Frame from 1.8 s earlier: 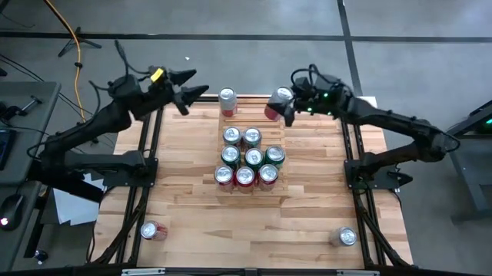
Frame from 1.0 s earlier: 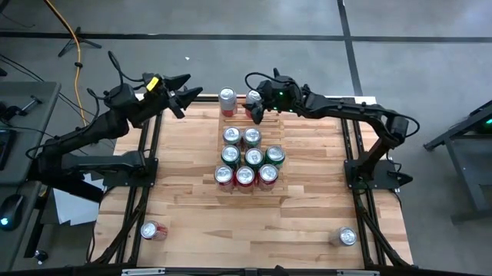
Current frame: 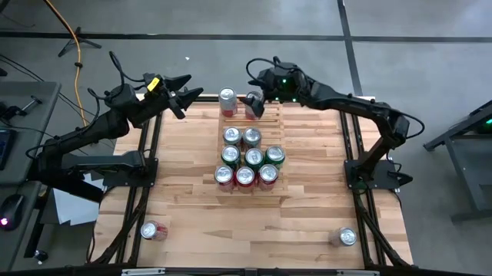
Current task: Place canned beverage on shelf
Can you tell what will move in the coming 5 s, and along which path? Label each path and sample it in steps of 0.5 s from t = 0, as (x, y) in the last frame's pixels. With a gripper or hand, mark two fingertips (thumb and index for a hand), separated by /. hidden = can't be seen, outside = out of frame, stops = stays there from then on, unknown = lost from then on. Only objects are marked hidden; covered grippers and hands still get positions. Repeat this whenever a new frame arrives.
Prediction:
robot's left gripper: (192, 76)/(199, 86) (193, 79)/(200, 88) (193, 78)/(199, 87) (193, 78)/(199, 87) (194, 78)/(199, 87) (196, 90)/(200, 101) (196, 89)/(200, 100) (203, 103)/(204, 115) (209, 130)/(209, 133) (206, 127)/(206, 127) (195, 124)/(195, 124)
robot's right gripper: (240, 99)/(248, 84) (276, 108)/(281, 99) (265, 111)/(266, 110) (256, 108)/(256, 108) (255, 107)/(255, 107) (289, 115)/(289, 115) (310, 106)/(310, 106) (302, 109)/(302, 109) stops

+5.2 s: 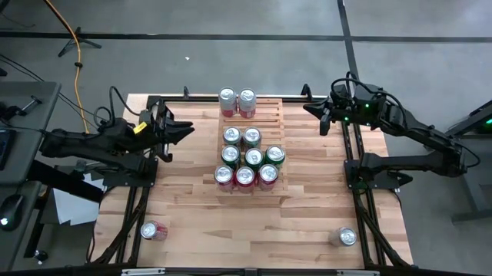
silver Diet Coke can: (343, 237) (343, 237) (343, 237) (343, 237) (343, 237) (343, 237) (343, 237) (338, 229) (307, 188) (275, 147) (252, 120)
robot's left gripper: (193, 125)/(193, 125) (193, 125)/(193, 125) (193, 125)/(193, 125) (193, 125)/(193, 125) (189, 121)/(189, 121) (190, 130)/(190, 130) (190, 131)/(190, 131) (190, 126)/(190, 127) (186, 107)/(188, 115) (193, 95)/(194, 111) (216, 100)/(214, 118)
robot's right gripper: (303, 106)/(303, 106) (303, 106)/(303, 106) (306, 112)/(306, 111) (302, 129)/(308, 118) (317, 173)/(326, 165) (339, 231)/(360, 224) (337, 240)/(358, 235) (342, 244)/(355, 236) (332, 242)/(338, 229) (287, 158)/(289, 145) (253, 133)/(255, 117)

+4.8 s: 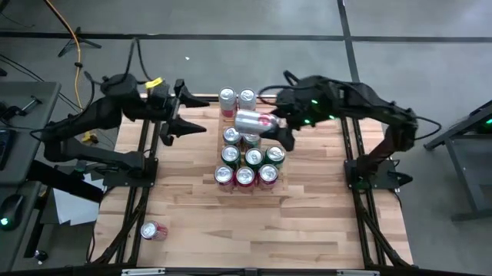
silver Diet Coke can: (256, 123) (246, 115) (235, 107) (230, 102) (229, 97) (229, 98) (229, 100) (223, 94) (215, 86) (207, 79) (213, 80)
robot's left gripper: (210, 105)/(206, 122) (226, 101)/(226, 117) (235, 108)/(233, 124) (237, 95)/(235, 114) (234, 87)/(233, 108) (232, 86)/(233, 105) (234, 90)/(233, 107) (225, 80)/(227, 97) (210, 82)/(211, 95) (200, 69)/(194, 77) (223, 72)/(218, 80)
robot's right gripper: (263, 135)/(266, 121) (246, 131)/(247, 113) (236, 117)/(238, 98) (237, 111)/(239, 92) (235, 110)/(238, 91) (234, 111)/(236, 92) (234, 112)/(236, 93) (238, 108)/(242, 83) (274, 115)/(278, 93) (247, 116)/(251, 94) (230, 84)/(233, 70)

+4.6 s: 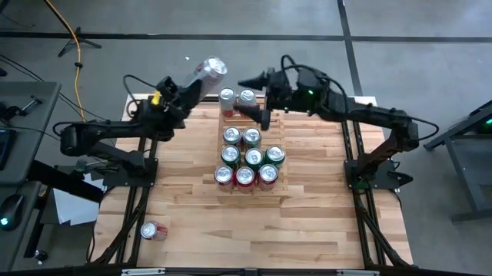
silver Diet Coke can: (205, 77) (214, 81) (224, 85) (233, 88) (262, 110) (284, 128) (281, 134) (278, 138) (277, 140) stops
robot's left gripper: (207, 70)/(201, 77) (225, 73)/(221, 81) (232, 79)/(229, 88) (233, 80)/(230, 92) (203, 77)/(204, 93) (194, 78)/(196, 92) (195, 77)/(197, 91) (195, 77)/(197, 91) (195, 77)/(197, 91) (194, 79)/(197, 93) (195, 81)/(198, 95)
robot's right gripper: (236, 108)/(240, 86) (228, 84)/(231, 70) (230, 83)/(232, 69) (231, 82)/(233, 71) (277, 105)/(282, 90) (275, 128)/(280, 116) (269, 138)/(273, 125) (268, 142)/(271, 127) (267, 140)/(270, 124) (286, 131)/(290, 119) (287, 138)/(287, 138)

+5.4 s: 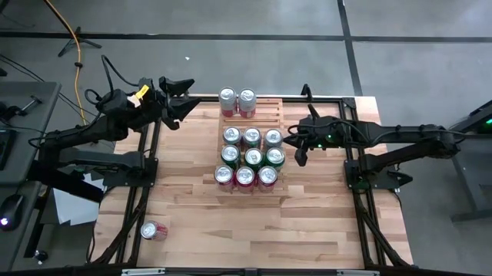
robot's left gripper: (195, 81)/(198, 95) (197, 86)/(201, 99) (207, 123)/(208, 134) (176, 193)/(174, 211) (146, 235)/(145, 256) (147, 217)/(147, 237) (147, 218)/(147, 238) (149, 214)/(149, 233) (152, 216)/(151, 234) (154, 217)/(152, 235) (155, 217)/(155, 235)
robot's right gripper: (283, 140)/(283, 140) (285, 138)/(285, 138) (295, 131)/(295, 131) (292, 131)/(292, 131) (293, 130)/(293, 130) (297, 135)/(297, 135) stops

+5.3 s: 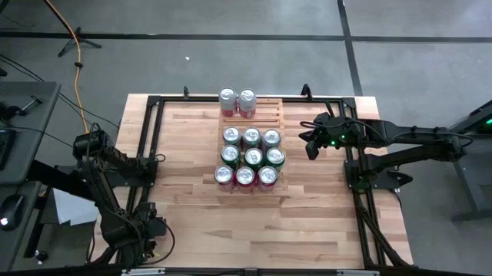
red Coca-Cola can: hidden hidden (154, 236) (172, 209) (194, 160) (202, 135) (204, 131) stops
human hand: outside (471, 214)/(468, 221) (435, 131)/(431, 138) (401, 31)/(396, 34) outside outside outside outside outside outside outside
robot's left gripper: (156, 220)/(156, 238) (157, 220)/(157, 236) (154, 219)/(153, 234) (174, 209)/(174, 226) (199, 142)/(202, 158) (205, 126)/(211, 139) (204, 123)/(211, 135) stops
robot's right gripper: (299, 135)/(299, 135) (299, 134)/(299, 134) (299, 134)/(299, 134) (290, 129)/(290, 129) (293, 130)/(290, 118) (255, 162)/(252, 133) (230, 155)/(232, 124) (224, 152)/(228, 122) (221, 151)/(226, 120) (221, 149)/(226, 117) (221, 149)/(227, 116)

